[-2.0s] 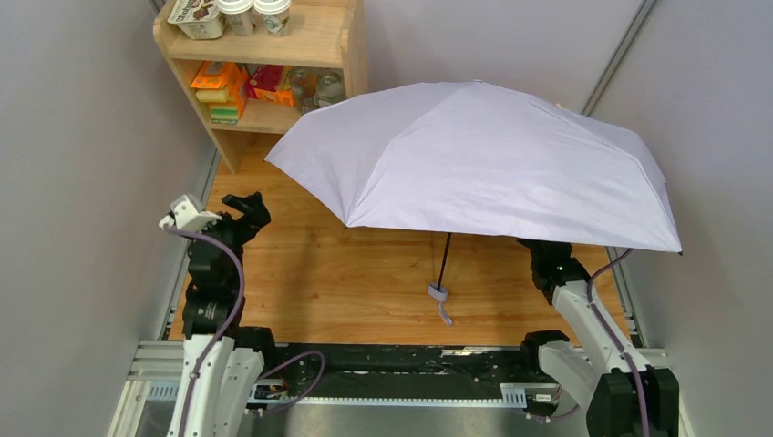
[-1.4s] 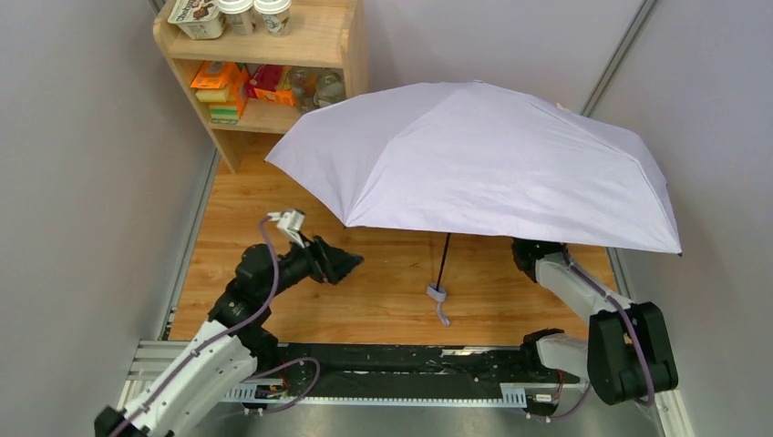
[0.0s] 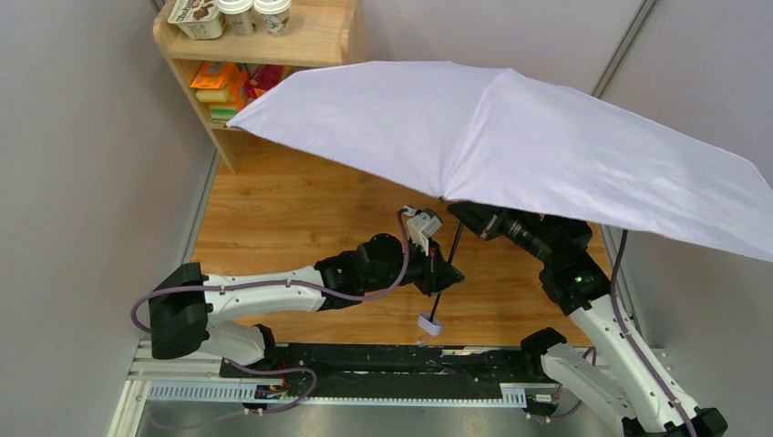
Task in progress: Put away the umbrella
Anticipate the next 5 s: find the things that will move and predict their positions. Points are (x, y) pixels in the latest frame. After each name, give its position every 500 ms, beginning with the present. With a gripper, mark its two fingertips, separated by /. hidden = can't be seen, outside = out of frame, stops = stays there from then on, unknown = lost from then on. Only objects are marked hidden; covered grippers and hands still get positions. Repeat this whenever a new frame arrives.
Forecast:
lavender umbrella: (501, 151) (494, 151) (495, 155) (497, 153) (484, 139) (475, 131) (504, 181) (487, 175) (488, 169) (489, 162) (471, 150)
robot's left gripper: (463, 274)/(463, 275) (438, 278)/(438, 278) (428, 263)/(428, 263) (424, 261)/(424, 261) (426, 259)/(426, 259) (425, 257)/(425, 257) (414, 275)/(414, 275) (395, 289)/(419, 303) (417, 297)/(430, 307) (429, 286)/(429, 286) (409, 297)/(409, 297)
robot's right gripper: (449, 207)/(450, 207) (452, 169)/(471, 175) (454, 159)/(482, 169) (460, 120)/(488, 133) (465, 93)/(486, 104) (460, 97)/(466, 100) (467, 133)/(471, 136) (444, 135)/(447, 137) (445, 125)/(448, 127) (450, 116)/(453, 118) (428, 153)/(430, 154)

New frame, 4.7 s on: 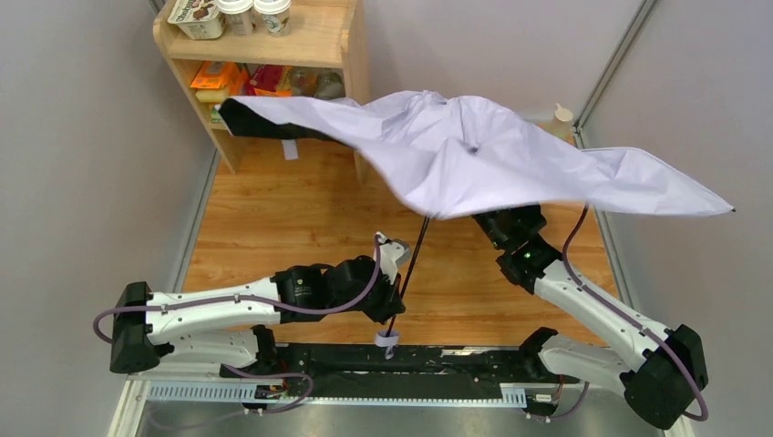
lavender umbrella: (465, 156) (477, 144) (483, 147) (483, 167) (469, 171) (445, 174) (454, 187) (472, 178) (478, 182) (486, 185) (477, 207)
robot's left gripper: (404, 303)/(404, 303) (405, 275)/(422, 283) (422, 300)/(430, 304) (420, 311)/(420, 311) (421, 312)/(421, 312) (416, 290)/(416, 290) (416, 273)/(428, 278) (432, 288)/(442, 292) (424, 296)/(429, 299) (400, 297)/(410, 310) (325, 227)/(342, 244)
robot's right gripper: (421, 164)/(424, 165) (419, 158)/(421, 160) (426, 134)/(428, 136) (414, 176)/(418, 177) (420, 176)/(424, 177) (379, 221)/(383, 221) (401, 210)/(404, 210) (416, 194)/(419, 194) (410, 223)/(413, 223) (437, 191)/(441, 189) (428, 241)/(429, 235)

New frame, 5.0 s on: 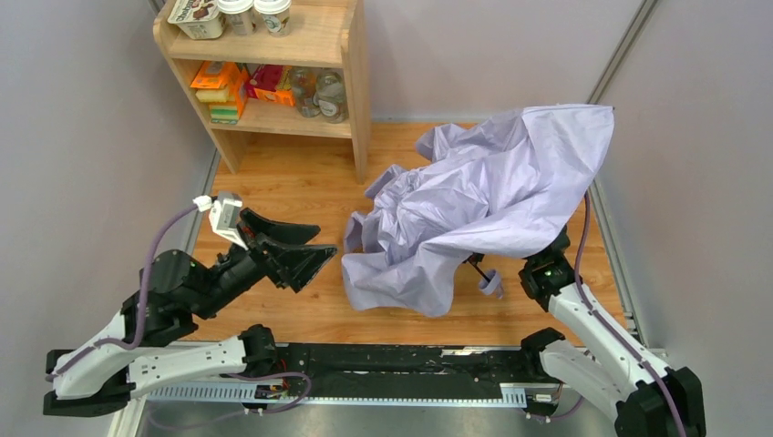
lavender umbrella: (477, 206) (479, 211) (480, 215) (442, 219) (386, 219) (369, 234) (382, 236) (387, 240) (384, 244) (390, 241) (383, 243)
robot's left gripper: (324, 228)/(341, 246) (385, 229)/(407, 250) (404, 200)/(422, 212) (417, 203)/(417, 203) (359, 179)/(359, 179) (363, 188)/(363, 188) (373, 191)/(385, 194) (324, 196)/(341, 208) (381, 192)/(404, 201) (343, 205)/(366, 211) (378, 203)/(400, 211)
robot's right gripper: (428, 240)/(429, 234) (429, 249)/(429, 242) (427, 250)/(427, 244) (420, 262)/(421, 243) (424, 287)/(435, 273) (400, 278)/(415, 254) (387, 254)/(388, 253) (401, 258)/(401, 258) (401, 258)/(402, 257) (402, 263)/(402, 262) (401, 268)/(401, 267)

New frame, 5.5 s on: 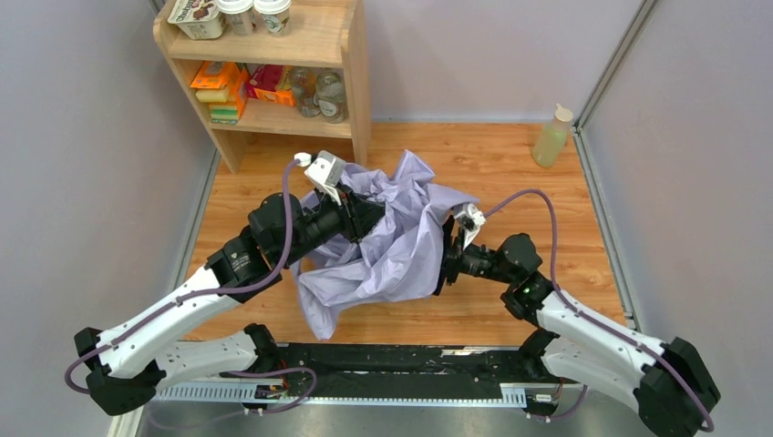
lavender umbrella: (374, 241) (347, 226) (360, 232) (358, 242) (337, 247) (351, 258) (362, 266) (363, 266) (363, 265) (375, 262) (394, 260)
robot's left gripper: (384, 201)/(388, 204) (349, 186)/(355, 190) (372, 201)/(378, 204) (367, 209)/(373, 214) (356, 229)/(361, 236) (384, 249)/(386, 256) (400, 253)/(401, 261) (408, 259)/(408, 266) (417, 257)/(416, 265) (428, 259)/(426, 267) (435, 262)/(432, 272)
robot's right gripper: (400, 273)/(406, 248) (445, 261)/(445, 261) (394, 245)/(394, 245) (439, 249)/(460, 249) (439, 278)/(452, 251) (404, 279)/(413, 247) (389, 282)/(394, 249) (388, 292)/(387, 257) (389, 295)/(381, 258) (393, 295)/(383, 264) (401, 299)/(398, 289)

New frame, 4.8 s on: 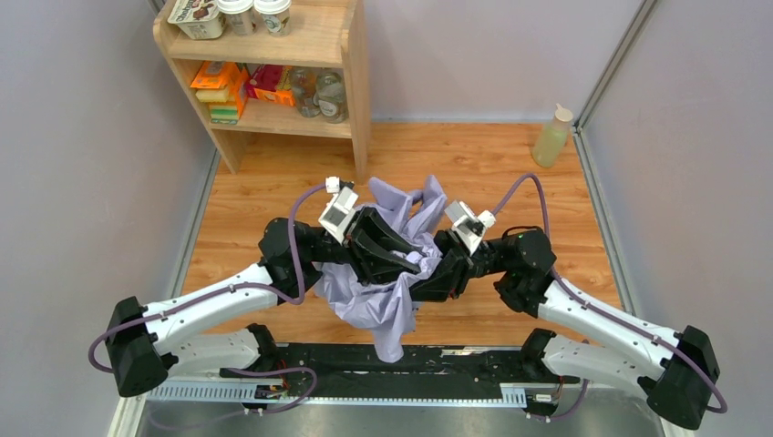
lavender umbrella: (384, 262) (406, 257) (461, 231) (451, 239) (439, 248) (437, 252) (450, 246) (497, 202) (500, 191) (440, 236) (415, 254)
robot's left gripper: (433, 263)/(430, 271) (393, 212)/(403, 235) (376, 228)/(392, 242) (398, 245)/(398, 245) (380, 255)/(387, 275) (383, 259)/(383, 259) (349, 237)/(364, 256) (359, 240)/(375, 253) (326, 249)/(344, 254) (323, 270)/(337, 269) (341, 296)/(358, 281)
robot's right gripper: (395, 295)/(392, 289) (414, 278)/(414, 269) (428, 234)/(436, 230) (431, 252)/(437, 245) (424, 281)/(427, 272) (421, 281)/(424, 272) (429, 283)/(432, 274) (452, 223)/(461, 218) (437, 207)/(442, 200) (401, 289)/(404, 282) (381, 304)/(384, 298)

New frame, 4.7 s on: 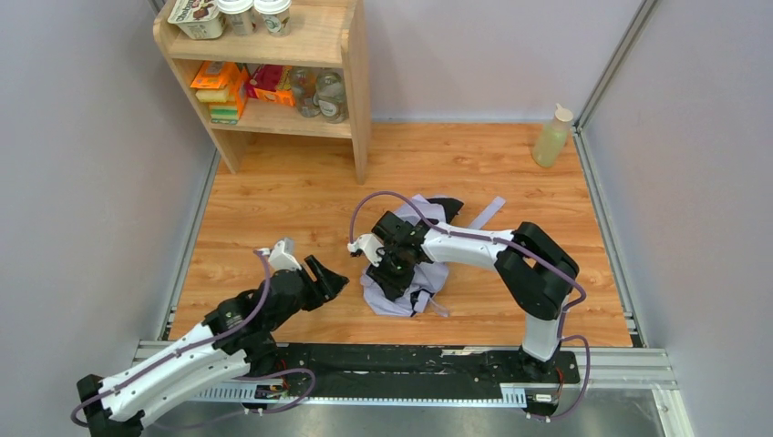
lavender umbrella: (412, 257) (417, 251) (423, 244) (417, 253) (412, 262) (408, 239) (398, 229) (390, 227) (383, 226) (386, 238) (388, 243)
robot's left gripper: (330, 286)/(347, 278) (351, 299)/(363, 282) (358, 278)/(371, 271) (370, 242)/(391, 244) (402, 242)/(407, 244) (383, 239)/(386, 243) (375, 228)/(379, 233) (358, 220)/(362, 224) (353, 225)/(358, 228) (357, 229)/(361, 231) (356, 231)/(360, 233)
robot's right gripper: (389, 300)/(392, 293) (381, 303)/(383, 297) (392, 262)/(396, 257) (399, 278)/(402, 271) (397, 283)/(399, 276) (413, 280)/(430, 253) (392, 261)/(400, 251) (416, 283)/(416, 283) (399, 273)/(420, 246) (406, 265)/(406, 265) (415, 287)/(418, 280)

